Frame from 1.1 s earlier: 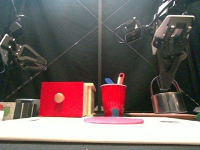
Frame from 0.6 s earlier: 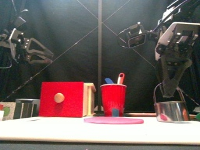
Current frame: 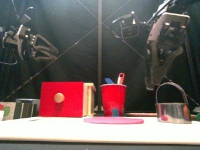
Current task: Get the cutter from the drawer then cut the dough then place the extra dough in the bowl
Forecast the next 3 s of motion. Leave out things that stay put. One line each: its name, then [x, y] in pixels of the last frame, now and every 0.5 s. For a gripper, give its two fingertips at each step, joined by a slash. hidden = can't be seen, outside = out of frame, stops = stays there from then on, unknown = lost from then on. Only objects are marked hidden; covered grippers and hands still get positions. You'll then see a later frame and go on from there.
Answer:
left gripper: [58, 52]/[57, 58] [68, 54]/[66, 60] [69, 61]/[68, 63] [77, 74]/[75, 76] [78, 80]/[75, 81] [78, 83]/[76, 84] [78, 84]/[76, 85]
right gripper: [154, 85]/[149, 90] [110, 67]/[107, 65] [77, 66]/[75, 64] [60, 78]/[57, 75] [54, 88]/[51, 85] [52, 95]/[49, 92] [53, 98]/[50, 95]

